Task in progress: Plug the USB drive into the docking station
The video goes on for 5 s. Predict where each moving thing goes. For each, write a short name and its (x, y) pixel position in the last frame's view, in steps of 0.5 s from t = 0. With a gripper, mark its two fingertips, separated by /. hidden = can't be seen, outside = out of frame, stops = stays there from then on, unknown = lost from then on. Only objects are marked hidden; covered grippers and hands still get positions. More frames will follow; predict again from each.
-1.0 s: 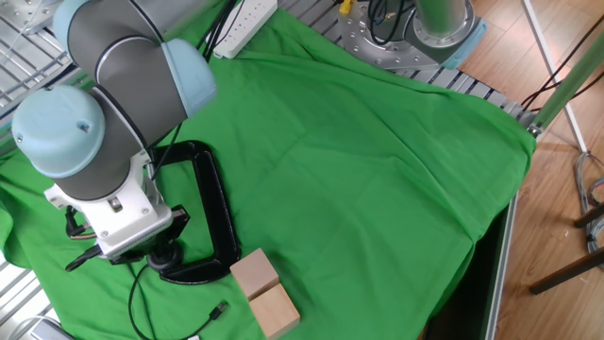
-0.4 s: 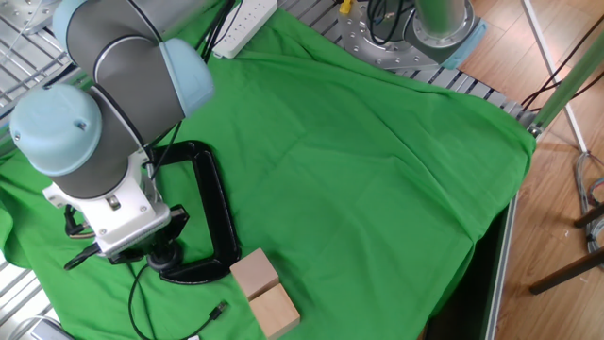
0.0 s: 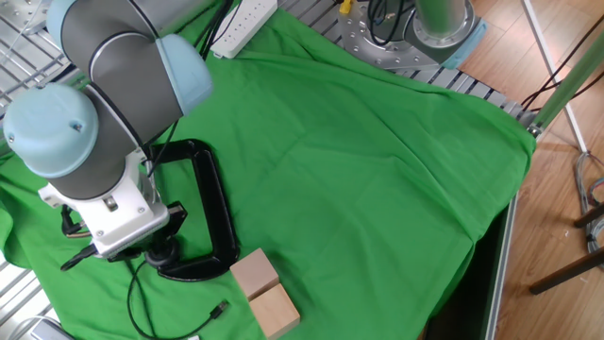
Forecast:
gripper: (163, 247)/(160, 249) (176, 231)/(141, 251) (168, 226)/(143, 238) (154, 219)/(153, 219) (159, 207)/(158, 207) (153, 197)/(152, 197) (148, 194)/(148, 194) (153, 194)/(152, 193) (158, 184)/(157, 183) (163, 174)/(162, 173) (166, 175)/(165, 175)

